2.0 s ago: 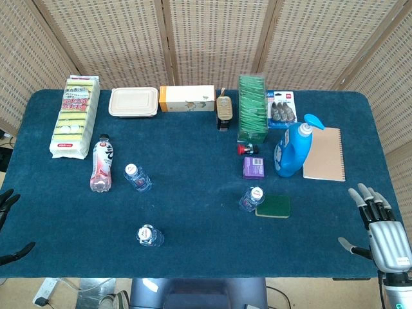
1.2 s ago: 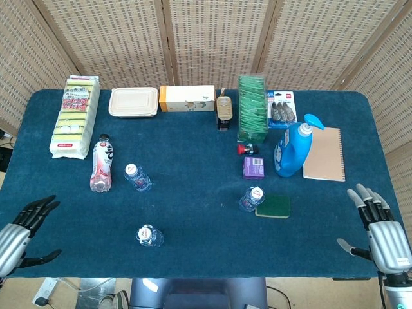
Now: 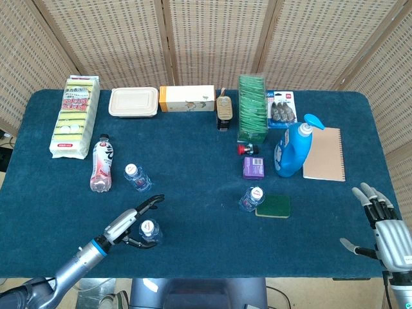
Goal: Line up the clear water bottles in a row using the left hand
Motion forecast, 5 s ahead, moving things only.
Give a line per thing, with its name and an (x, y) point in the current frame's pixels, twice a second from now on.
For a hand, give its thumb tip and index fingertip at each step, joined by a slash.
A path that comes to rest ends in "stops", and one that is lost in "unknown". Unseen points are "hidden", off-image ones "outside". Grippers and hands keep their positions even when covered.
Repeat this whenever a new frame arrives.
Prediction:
clear water bottle: (151, 232) (160, 227) (176, 207) (207, 193) (216, 192) (217, 197) (213, 198) stops
left robot hand: (156, 244)/(164, 198) (169, 236)/(172, 219) (185, 216)/(188, 200) (216, 203)/(218, 182) (225, 201)/(225, 178) (226, 207)/(228, 182) (224, 209)/(232, 168) (216, 205)/(221, 156) (165, 184)/(162, 125) (111, 173)/(102, 122) (125, 185)/(119, 139)
right robot hand: (341, 239)/(353, 189) (342, 239)/(355, 188) (339, 239)/(351, 189) (340, 238)/(352, 187) (343, 235)/(359, 184) (345, 234)/(361, 183) (347, 233)/(364, 182) (346, 234)/(363, 183) (346, 235)/(362, 184) (344, 236)/(359, 185) (343, 235)/(358, 185)

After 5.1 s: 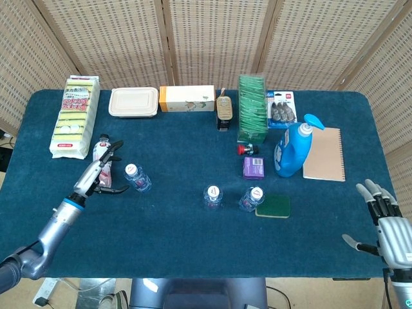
clear water bottle: (138, 178) (138, 178) (140, 178) (152, 184) (176, 191) (182, 192) (177, 193) (176, 193) (175, 193) stops
left robot hand: (128, 187)/(123, 143) (141, 190)/(137, 148) (149, 185)/(151, 168) (160, 191)/(161, 177) (184, 199)/(186, 185) (190, 200)/(191, 186) (186, 200)/(187, 187) (185, 200)/(186, 187) (183, 201)/(186, 183) (181, 202)/(186, 175) (172, 203)/(177, 164)

